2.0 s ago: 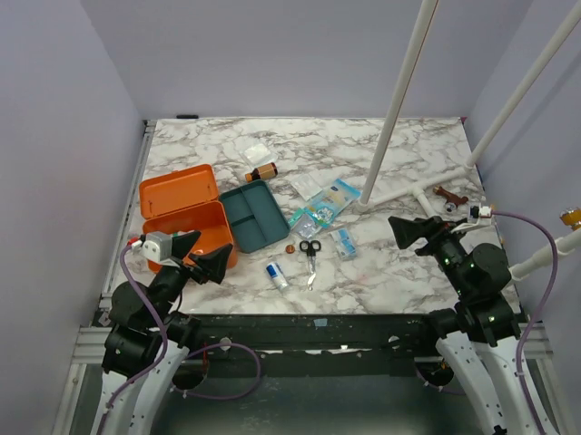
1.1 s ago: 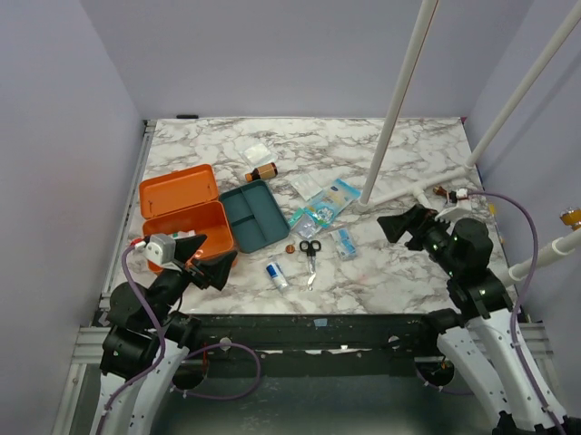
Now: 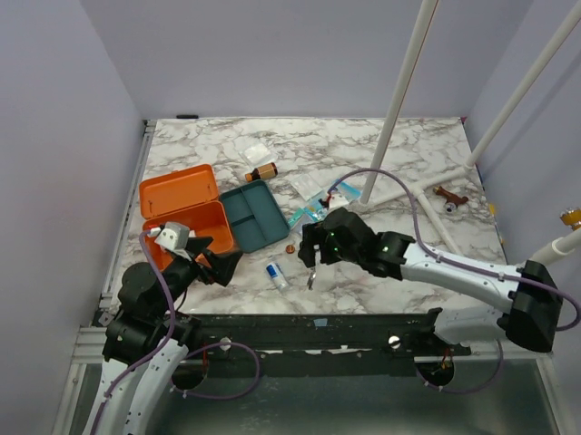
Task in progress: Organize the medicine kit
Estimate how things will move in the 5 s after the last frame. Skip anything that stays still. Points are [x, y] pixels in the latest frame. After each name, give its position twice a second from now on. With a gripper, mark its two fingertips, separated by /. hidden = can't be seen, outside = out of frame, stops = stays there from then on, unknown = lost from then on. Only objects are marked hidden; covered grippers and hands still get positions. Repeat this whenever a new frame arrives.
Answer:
white and blue tube: [277, 275] [277, 275] hidden hidden hidden hidden hidden hidden hidden [270, 217] [270, 217]
robot's left gripper: [212, 238]/[241, 250] [199, 237]/[230, 243] stops
robot's right gripper: [299, 253]/[324, 246] [277, 277]/[297, 267] [269, 282]/[284, 273] [274, 279]/[277, 277] [272, 265]/[275, 263] [268, 227]/[271, 226] [268, 226]/[271, 225] [268, 227]/[271, 226] [265, 221]/[272, 218] [264, 215]/[281, 209] [300, 224]/[321, 219]

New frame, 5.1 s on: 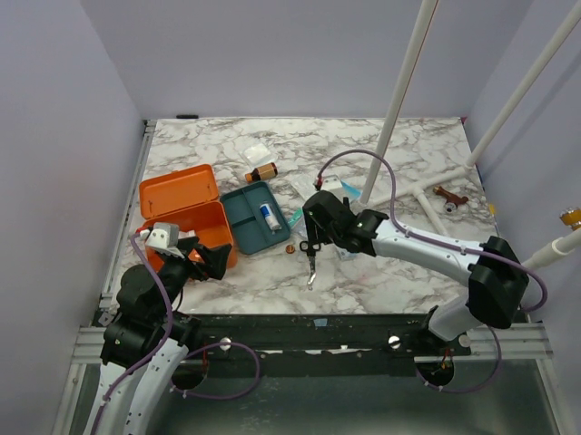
small clear packet with blue contents: [343, 242] [343, 242] [343, 242] [343, 242] [342, 237] [297, 241] [273, 275] [261, 299] [258, 300] [253, 282] [237, 244]
robot's left gripper: [198, 237]/[229, 243] [198, 237]/[229, 243] [198, 237]/[229, 243] [198, 237]/[229, 243] [206, 239]/[235, 247] [220, 245]/[246, 260] [234, 270]/[254, 283] [239, 282]/[257, 293] [247, 287]/[251, 289] [250, 281]/[250, 281] [227, 238]/[227, 238]
robot's right gripper: [312, 232]/[334, 227] [339, 237]/[361, 236] [340, 243]/[357, 243] [348, 243]/[348, 243] [347, 237]/[347, 237] [302, 242]/[302, 242] [277, 280]/[277, 280] [264, 291]/[264, 291] [260, 289]/[260, 289] [263, 288]/[275, 268] [285, 272]/[303, 252]

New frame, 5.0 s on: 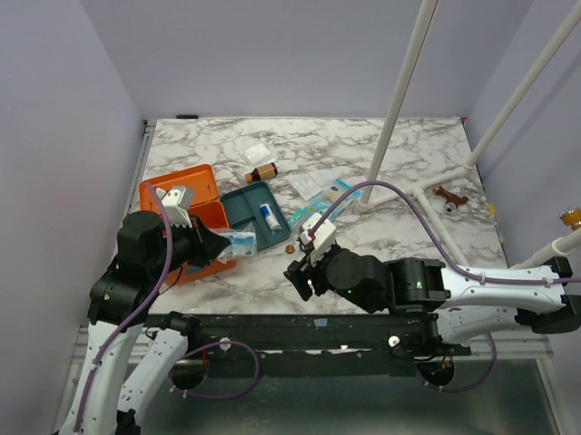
small clear packet with blue contents: [237, 244] [207, 223] [210, 228] [210, 240] [211, 244] [211, 244] hidden [211, 244] stops
clear zip bag with teal strip: [304, 224] [304, 224] [304, 224] [304, 224] [304, 224] [304, 224] [304, 224] [304, 224] [304, 224] [304, 224] [299, 210]
robot's left gripper: [228, 239]/[228, 239] [200, 220]/[200, 220] [203, 224]/[203, 224] [191, 238]/[215, 221] [176, 222]/[204, 207] [206, 223]/[235, 219] [223, 240]/[250, 241] [231, 252]/[255, 256] [228, 252]/[252, 258] [226, 252]/[251, 259] [211, 249]/[238, 256]
robot's right gripper: [285, 271]/[303, 252] [294, 278]/[313, 259] [299, 287]/[316, 268] [303, 290]/[320, 272] [297, 284]/[320, 264] [304, 248]/[330, 237] [310, 231]/[332, 227] [306, 228]/[321, 228] [310, 227]/[315, 227] [314, 226]/[315, 226] [318, 213]/[319, 212]

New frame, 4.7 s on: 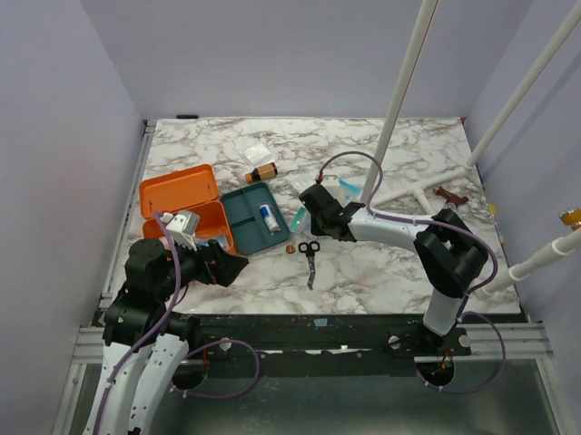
clear zip bag with teal strip: [306, 223] [295, 203] [239, 215] [205, 228] [182, 241] hidden hidden hidden hidden hidden hidden
robot's left gripper: [222, 251]/[247, 259] [206, 248]/[234, 254] [200, 249]/[228, 256] stops
robot's right gripper: [318, 225]/[319, 225] [308, 206]/[309, 206] [252, 205]/[253, 205] [210, 229]/[211, 228] [192, 241]/[193, 240] [180, 255]/[183, 253] [174, 254]/[184, 243] [180, 212]/[202, 197] [242, 169]/[270, 168] [254, 160]/[278, 170] [258, 167]/[276, 183]

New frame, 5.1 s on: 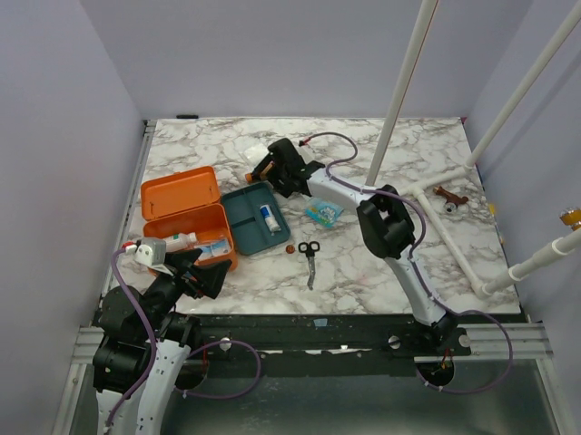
brown medicine bottle with orange cap: [262, 172] [262, 172] [262, 172] [262, 172] [265, 175] [268, 172] [267, 164] [251, 178] [224, 210] [216, 238] [215, 237]
robot's right gripper: [257, 171]/[274, 187] [257, 168]/[271, 186] [261, 164]/[271, 180] [266, 169]/[269, 175] [270, 171]/[273, 177] [274, 172]/[278, 178] [272, 155]/[278, 160] [253, 169]/[260, 170] [213, 206]/[220, 203] [211, 230]/[219, 227] [210, 228]/[222, 224]

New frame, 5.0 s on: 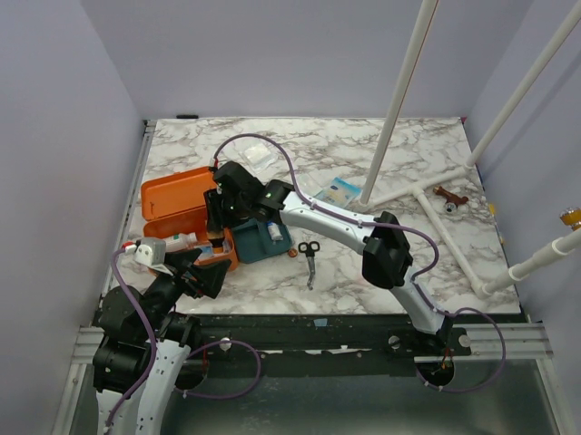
brown medicine bottle with orange cap: [215, 237] [216, 228] [216, 228] hidden [218, 226] stops
robot's left gripper: [201, 249]/[229, 259] [201, 249]/[229, 259] [201, 249]/[229, 259] [197, 250]/[226, 259] [188, 246]/[218, 244] [190, 244]/[221, 233] [192, 233]/[222, 224] [194, 232]/[220, 221] [199, 225]/[222, 215] [209, 219]/[220, 214] [205, 219]/[218, 214]
robot's right gripper: [210, 228]/[222, 224] [207, 224]/[221, 219] [207, 222]/[220, 217] [209, 231]/[224, 225] [249, 198]/[271, 191] [283, 211]/[305, 204] [288, 217]/[310, 209] [290, 224]/[312, 215] [294, 228]/[316, 220] stops

